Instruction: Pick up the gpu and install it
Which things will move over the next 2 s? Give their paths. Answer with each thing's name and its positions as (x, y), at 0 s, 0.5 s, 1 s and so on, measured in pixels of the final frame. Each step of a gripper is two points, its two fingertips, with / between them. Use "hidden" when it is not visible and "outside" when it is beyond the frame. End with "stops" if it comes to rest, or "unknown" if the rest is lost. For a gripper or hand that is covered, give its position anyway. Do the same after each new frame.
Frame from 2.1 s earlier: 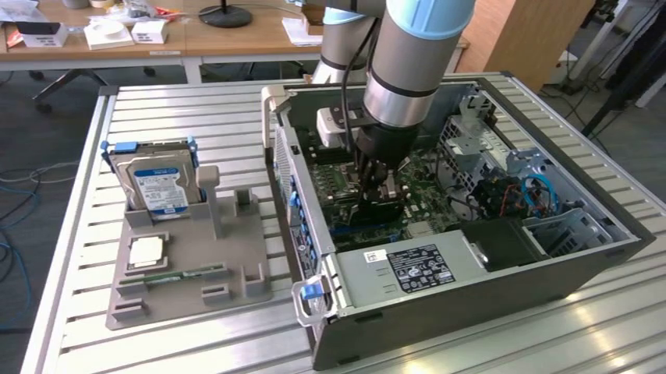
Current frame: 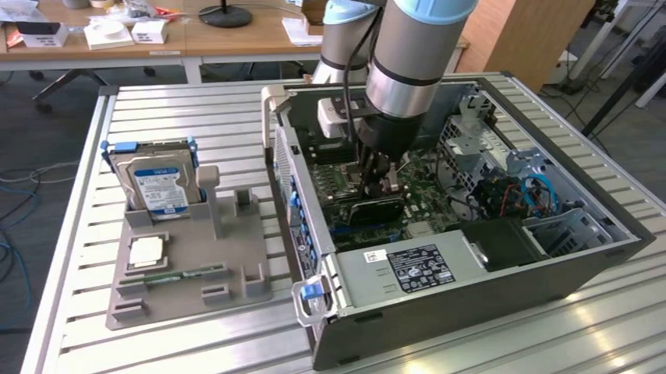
gripper: (365, 197)/(365, 197) (366, 193)/(366, 193) (367, 188)/(367, 188) (369, 183)/(369, 183) (371, 176)/(371, 176)

